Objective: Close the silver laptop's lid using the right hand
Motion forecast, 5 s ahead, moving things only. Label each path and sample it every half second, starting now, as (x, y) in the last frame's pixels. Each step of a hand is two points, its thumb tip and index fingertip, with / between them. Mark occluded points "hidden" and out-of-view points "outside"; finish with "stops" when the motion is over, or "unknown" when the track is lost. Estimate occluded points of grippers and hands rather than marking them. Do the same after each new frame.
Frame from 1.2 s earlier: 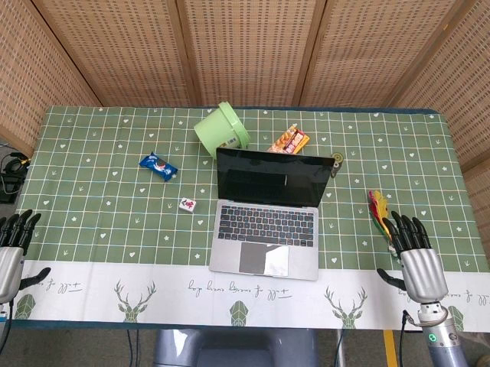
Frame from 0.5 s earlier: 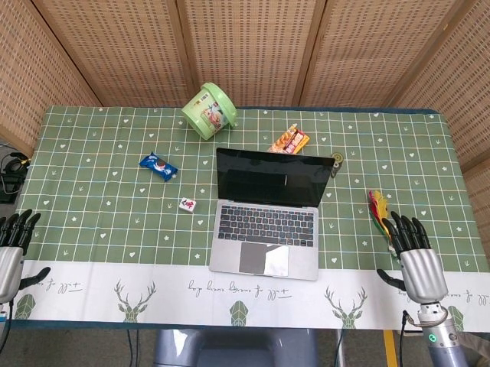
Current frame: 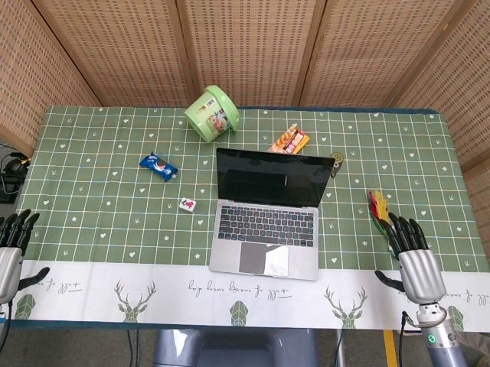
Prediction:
silver laptop: (269, 213) (269, 213) (269, 213) (269, 213) (269, 213) (268, 214) (266, 218) (263, 228) (260, 239) (257, 246) (254, 251)
right robot hand: (376, 272)/(381, 220) (358, 266)/(371, 212) (340, 226)/(357, 180) (327, 200)/(342, 162) (320, 192)/(333, 156) (317, 187)/(323, 158) (313, 189)/(315, 163) (309, 205)/(308, 179) (306, 223)/(301, 197) (303, 235)/(293, 210) (298, 252)/(285, 227)

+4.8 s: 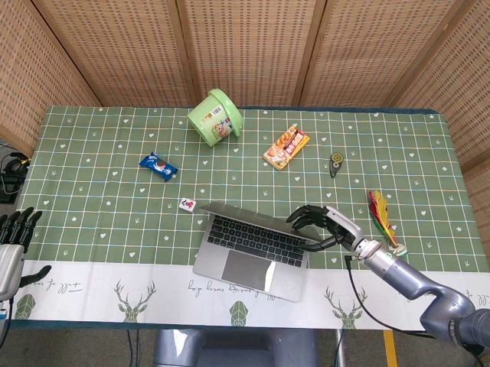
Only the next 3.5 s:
right robot hand: (299, 245)/(287, 221) (296, 261)/(281, 237) (287, 275)/(273, 253) (279, 285)/(266, 264) (276, 289)/(264, 268) (277, 290)/(264, 265) (285, 284)/(271, 237) (314, 266)/(309, 209)

